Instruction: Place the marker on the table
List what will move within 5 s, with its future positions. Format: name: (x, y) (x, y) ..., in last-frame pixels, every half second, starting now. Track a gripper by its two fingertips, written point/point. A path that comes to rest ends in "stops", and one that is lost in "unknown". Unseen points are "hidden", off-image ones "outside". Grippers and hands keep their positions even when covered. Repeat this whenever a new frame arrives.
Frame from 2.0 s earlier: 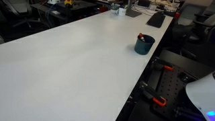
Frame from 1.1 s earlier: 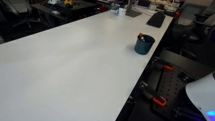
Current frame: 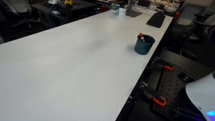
gripper: outside outside/(153, 0) (159, 12)/(153, 18) (156, 17)/(149, 22) (153, 24)/(146, 29) (152, 30)/(147, 35) (148, 34)/(144, 39) (147, 33)/(143, 38) (147, 30)/(142, 35) (147, 32)/(144, 36) (146, 33)/(144, 36)

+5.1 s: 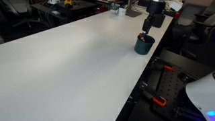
brown and white marker: (144, 42) (144, 42) (144, 42) (145, 41) (147, 40) (147, 39) (146, 35) (145, 29) (142, 19) (139, 33) (135, 41)
gripper: (146, 33)/(143, 36) (146, 36)/(143, 38) (146, 38)/(144, 41) (147, 39)/(146, 41) (148, 39)/(148, 41) (148, 40)/(148, 41) (146, 38)/(146, 39) (146, 28)/(146, 29) (144, 17)/(144, 19) (141, 33)/(141, 34) (136, 42)/(135, 43)

